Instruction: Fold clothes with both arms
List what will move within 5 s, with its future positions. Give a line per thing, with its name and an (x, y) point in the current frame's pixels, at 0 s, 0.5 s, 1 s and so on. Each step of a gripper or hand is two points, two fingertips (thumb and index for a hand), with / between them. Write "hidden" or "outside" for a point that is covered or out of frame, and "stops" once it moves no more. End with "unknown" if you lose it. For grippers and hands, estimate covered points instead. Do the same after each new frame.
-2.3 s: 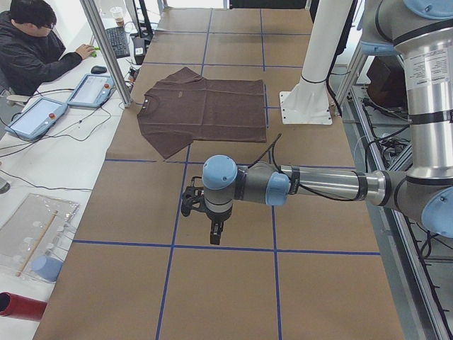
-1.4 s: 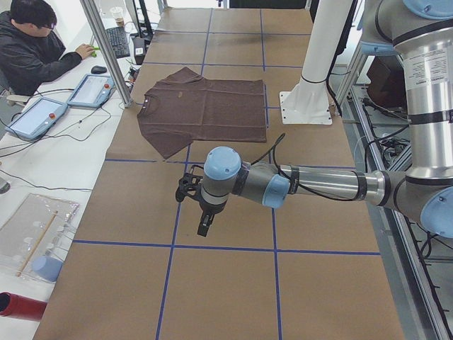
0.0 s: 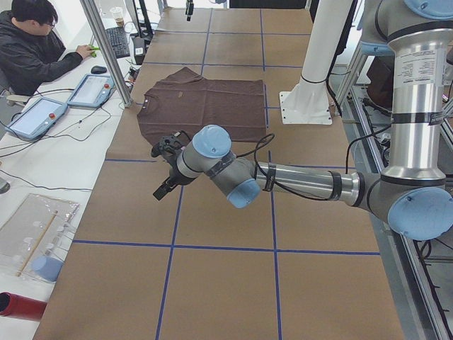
robot's right gripper: (188, 21)/(187, 15) (177, 51)/(178, 45) (180, 66)/(181, 60) (182, 69)/(183, 63) (183, 70)/(184, 65) (184, 71)/(184, 65) (184, 70)/(184, 67) (181, 68)/(181, 68) (179, 74)/(179, 73) (180, 82)/(180, 82) (179, 83)/(179, 83)

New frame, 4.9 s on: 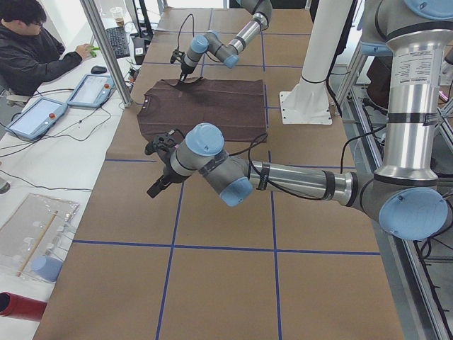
human hand on the right: (90, 49)/(93, 47) (84, 49)/(88, 48) (79, 49)/(83, 48) (79, 49)/(84, 49) (82, 50)/(87, 50) (82, 50)/(87, 50) (81, 50)/(86, 50) (80, 50)/(85, 50) (80, 50)/(85, 50) stops
robot's left gripper: (152, 193)/(171, 177) (152, 193)/(171, 177) (148, 187)/(167, 171) (158, 158)/(172, 142) (165, 151)/(170, 136) (162, 155)/(163, 147) (162, 157)/(163, 150) (164, 159)/(165, 151) (164, 159)/(165, 152) (166, 154)/(166, 154) (165, 139)/(165, 139)
robot's right gripper: (179, 83)/(179, 83) (178, 83)/(178, 82) (172, 78)/(176, 71) (175, 51)/(177, 44) (184, 33)/(183, 27) stops

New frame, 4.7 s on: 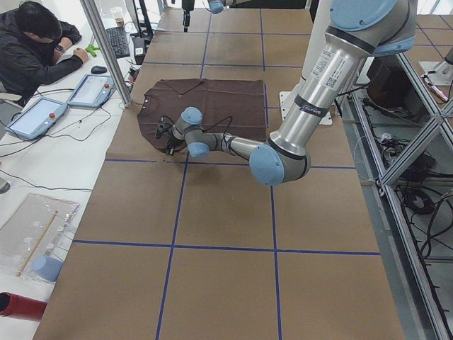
human hand on the right: (79, 50)/(84, 50) (76, 48)/(80, 48) (72, 47)/(76, 47) (73, 47)/(76, 47) (73, 47)/(76, 47) (73, 47)/(76, 47) (73, 47)/(76, 47) (72, 47)/(75, 47) stops
human hand on the left: (55, 53)/(56, 58) (64, 49)/(66, 54) (71, 45)/(74, 50) stops
robot's left gripper: (166, 152)/(166, 152) (166, 133)/(166, 133) (172, 121)/(172, 121) (175, 120)/(175, 120) (175, 122)/(175, 117) (180, 124)/(183, 111) (200, 120)/(203, 106) (228, 125)/(229, 110) (249, 132)/(248, 121) (257, 137)/(255, 130) (260, 141)/(258, 134)
robot's right gripper: (185, 32)/(184, 26) (185, 32)/(184, 26) (185, 32)/(184, 26) (185, 32)/(184, 26) (186, 32)/(185, 26) (191, 40)/(191, 35) (214, 53)/(215, 48) (236, 58)/(239, 53) (247, 62)/(249, 57) stops

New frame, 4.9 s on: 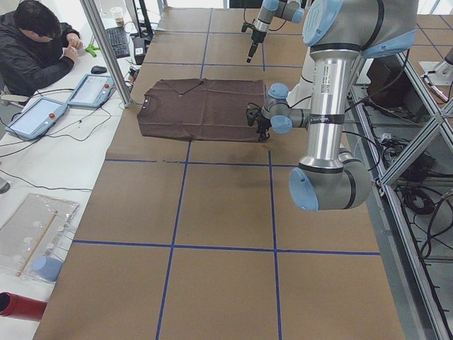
robot's right gripper: (248, 62)/(250, 57) (248, 62)/(250, 57) (248, 62)/(250, 57) (247, 62)/(250, 58) (248, 63)/(250, 58) (249, 65)/(251, 60) (251, 72)/(253, 67) (254, 79)/(256, 74) (257, 82)/(259, 77) stops

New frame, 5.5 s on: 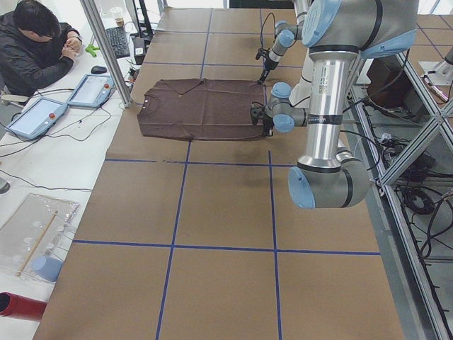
dark brown T-shirt: (202, 110) (202, 110) (203, 110) (205, 107) (208, 107) (214, 108) (209, 112) (206, 112) (203, 112) stops
robot's left gripper: (264, 135)/(263, 135) (263, 135)/(263, 135) (264, 135)/(263, 135) (264, 131)/(264, 131) (276, 99)/(276, 99) (269, 90)/(269, 90) (233, 99)/(233, 99) (204, 110)/(204, 110) (187, 125)/(187, 125) (178, 136)/(178, 136) (177, 138)/(178, 137)
robot's right gripper: (259, 84)/(260, 80) (259, 84)/(260, 80) (258, 81)/(259, 80) (257, 78)/(257, 78) (264, 58)/(264, 58) (262, 49)/(262, 48) (237, 44)/(237, 44) (204, 50)/(204, 50) (184, 68)/(184, 68) (180, 76)/(180, 76) (182, 79)/(183, 78)

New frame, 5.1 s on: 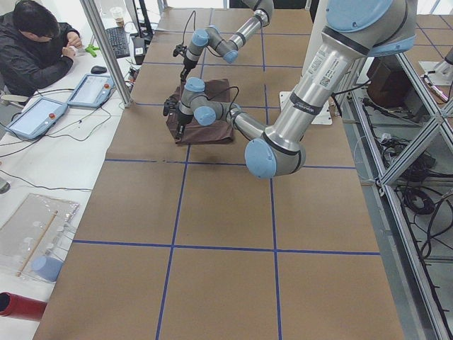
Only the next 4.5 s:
dark brown T-shirt: (202, 113) (202, 113) (202, 113) (202, 113) (202, 113) (199, 116) (196, 120) (193, 124) (185, 129) (176, 133)
robot's left gripper: (177, 138)/(178, 136) (190, 136)/(194, 123) (222, 136)/(222, 125) (229, 140)/(229, 133) (231, 142)/(230, 135) (232, 139)/(232, 137) (230, 140)/(230, 139) (194, 159)/(194, 159) (147, 162)/(147, 162) (137, 165)/(140, 159)
robot's right gripper: (182, 80)/(184, 78) (186, 77)/(189, 69) stops

